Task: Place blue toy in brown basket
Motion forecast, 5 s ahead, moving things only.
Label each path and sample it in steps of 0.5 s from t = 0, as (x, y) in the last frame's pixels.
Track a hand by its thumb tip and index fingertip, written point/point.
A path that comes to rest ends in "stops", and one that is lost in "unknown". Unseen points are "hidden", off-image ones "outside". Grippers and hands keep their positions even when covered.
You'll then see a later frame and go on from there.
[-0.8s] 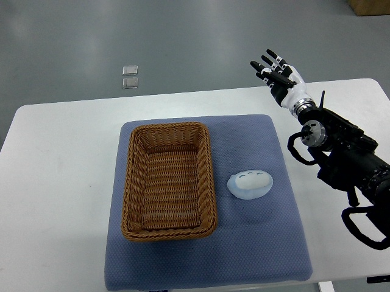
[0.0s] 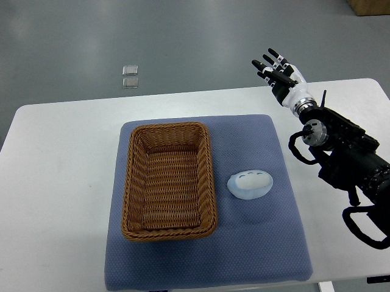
light blue plush toy: (250, 184) (250, 184) (250, 184) (250, 184) (250, 184) (250, 184) (250, 185) (250, 185) (253, 174) (246, 147) (204, 149)
white and black robot hand: (253, 62)/(270, 50) (255, 61)/(272, 49) (259, 75)/(267, 45) (275, 121)/(262, 85) (281, 164)/(250, 133) (272, 182)/(237, 154) (262, 194)/(229, 167) (260, 193)/(234, 176) (258, 177)/(239, 164) (249, 148)/(233, 136) (207, 150)/(192, 138)

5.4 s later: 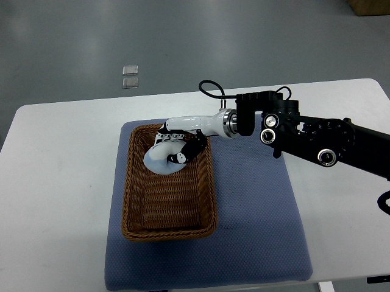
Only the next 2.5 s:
light blue plush toy: (165, 158) (161, 168) (157, 178) stops
white and black robot hand: (169, 158)/(154, 146) (167, 167)/(147, 148) (165, 176)/(140, 150) (170, 134)/(154, 94) (205, 82)/(211, 50) (236, 61)/(253, 43)

